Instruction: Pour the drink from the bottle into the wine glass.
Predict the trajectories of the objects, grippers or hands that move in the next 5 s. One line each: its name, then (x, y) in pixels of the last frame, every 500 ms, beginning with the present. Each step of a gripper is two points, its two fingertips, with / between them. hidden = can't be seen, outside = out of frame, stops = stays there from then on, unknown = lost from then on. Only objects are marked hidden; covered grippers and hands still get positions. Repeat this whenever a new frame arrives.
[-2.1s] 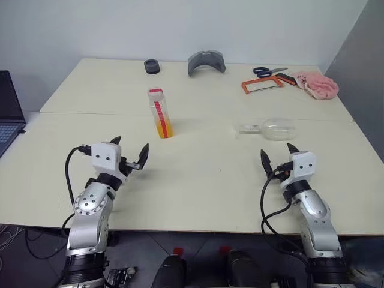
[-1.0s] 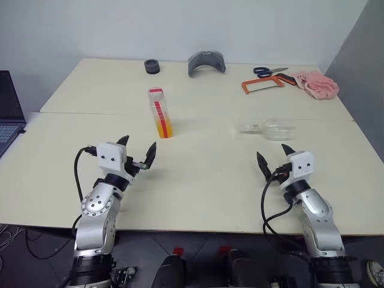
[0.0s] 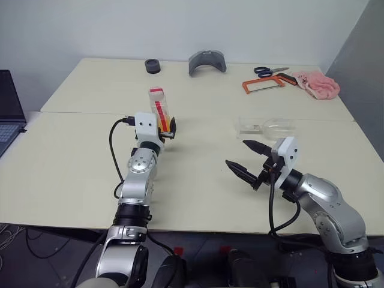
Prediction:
clear bottle of orange drink: (161, 115) (161, 115) (161, 115) (161, 115) (161, 115) (161, 115) (161, 115) (164, 116) (204, 149) (214, 161) (219, 162)
white bottle cap with red stripe: (156, 93) (156, 93) (156, 93) (156, 93) (156, 93) (156, 93) (156, 93) (159, 95) (203, 128) (216, 144) (221, 146)
left gripper: (146, 115)/(174, 117) (142, 106)/(173, 106) (141, 102)/(172, 102) (140, 100)/(171, 100) (140, 100)/(170, 100) (141, 99)/(170, 99) (146, 98)/(167, 97) (150, 99)/(170, 99) (210, 128)/(219, 142) (222, 142)/(229, 161) (228, 144)/(234, 165)
right gripper: (225, 160)/(242, 141) (223, 158)/(239, 137) (220, 156)/(235, 133) (219, 156)/(234, 131) (219, 156)/(233, 131) (219, 156)/(233, 132) (220, 156)/(234, 131) (220, 155)/(235, 131) (223, 152)/(240, 127) (211, 152)/(227, 128) (203, 152)/(216, 131)

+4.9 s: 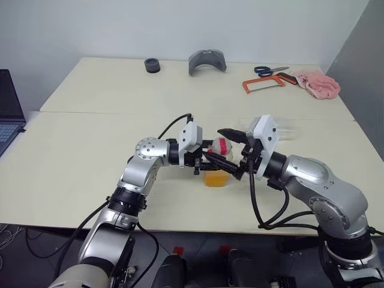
clear bottle of orange drink: (218, 163) (220, 160) (224, 158) (225, 155) (225, 153) (227, 151) (227, 148) (228, 145) (227, 144) (225, 153) (225, 151)
white bottle cap with red stripe: (221, 146) (221, 145) (230, 144) (230, 140) (229, 137) (230, 135) (231, 131) (233, 127) (232, 126) (227, 138) (227, 133)
left gripper: (228, 144)/(233, 166) (229, 143)/(235, 164) (234, 143)/(241, 161) (235, 141)/(241, 159) (235, 139)/(241, 156) (236, 138)/(242, 155) (237, 135)/(243, 151) (237, 132)/(245, 148) (236, 131)/(244, 147) (235, 141)/(240, 158) (234, 137)/(240, 154)
right gripper: (202, 152)/(217, 131) (208, 149)/(212, 133) (217, 165)/(216, 133) (215, 151)/(218, 127) (212, 138)/(221, 122) (213, 139)/(221, 121) (214, 131)/(232, 116) (215, 124)/(243, 110) (217, 124)/(234, 116) (215, 146)/(220, 128) (217, 150)/(228, 118)

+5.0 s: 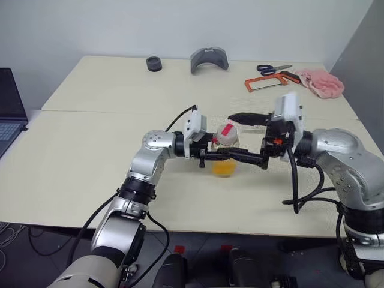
right gripper: (217, 150)/(228, 118) (209, 131)/(234, 111) (218, 126)/(244, 108) (224, 131)/(250, 112) (225, 133)/(250, 114) (219, 132)/(244, 113) (220, 134)/(244, 115) (221, 134)/(245, 115) (233, 128)/(259, 110) (227, 133)/(251, 115) (224, 137)/(247, 118)

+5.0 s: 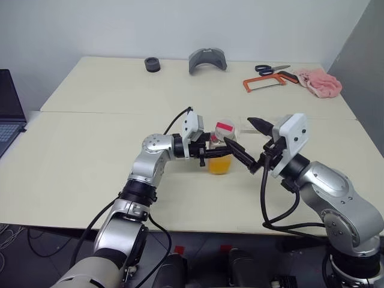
white bottle cap with red stripe: (224, 129) (224, 129) (224, 129) (224, 129) (224, 129) (224, 129) (224, 129) (224, 129) (224, 129) (224, 129) (230, 124)
right gripper: (224, 137)/(247, 118) (227, 145)/(248, 124) (219, 146)/(240, 122) (214, 136)/(237, 114) (215, 133)/(239, 112) (218, 133)/(241, 112) (220, 133)/(242, 113) (218, 137)/(240, 115) (214, 140)/(234, 117) (211, 137)/(228, 118) (219, 125)/(231, 113)

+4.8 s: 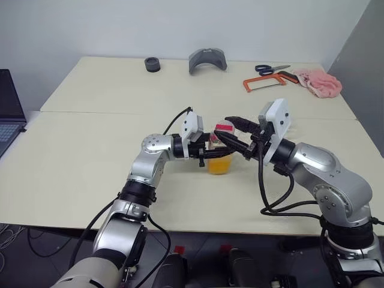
clear bottle of orange drink: (221, 148) (221, 150) (215, 146) (196, 131) (145, 117) (132, 117) (130, 118) (131, 118) (129, 119) (125, 119) (125, 119)
white bottle cap with red stripe: (224, 129) (239, 116) (266, 145) (290, 186) hidden hidden hidden hidden hidden hidden hidden
left gripper: (229, 135)/(237, 150) (230, 136)/(237, 151) (222, 131)/(231, 145) (198, 116)/(210, 127) (137, 100)/(154, 105) (121, 99)/(146, 104) (118, 113)/(145, 119) (140, 139)/(161, 150) (161, 151)/(175, 168) (174, 147)/(184, 168) (178, 149)/(188, 171)
right gripper: (214, 131)/(225, 118) (228, 116)/(239, 105) (253, 142)/(269, 132) (269, 172)/(292, 158) (190, 150)/(207, 128) (171, 151)/(186, 126) (176, 166)/(191, 141) (209, 146)/(214, 135) (237, 131)/(237, 126) (246, 124)/(246, 116) (242, 122)/(241, 114)

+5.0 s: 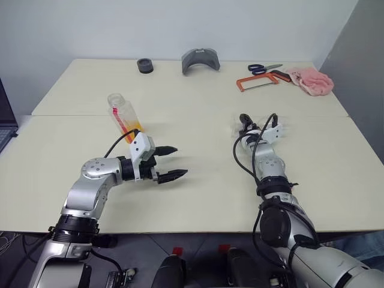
clear wine glass: (261, 127) (257, 110) (238, 120) (203, 123) (189, 124) (189, 125) (188, 126) (192, 126) stops
left gripper: (178, 149)/(188, 171) (179, 149)/(189, 170) (170, 146)/(182, 165) (155, 142)/(171, 160) (143, 139)/(161, 156) (137, 124)/(157, 142) (136, 124)/(157, 141) (121, 134)/(145, 144) (111, 132)/(136, 139) (110, 120)/(135, 126) (114, 113)/(139, 119)
right gripper: (242, 122)/(242, 115) (240, 119)/(240, 114) (226, 132)/(231, 129) (196, 136)/(202, 134) (183, 137)/(190, 135) (181, 143)/(196, 133) (179, 150)/(195, 136) (194, 165)/(208, 144) (200, 173)/(213, 147) (197, 172)/(210, 143) (194, 172)/(207, 142)

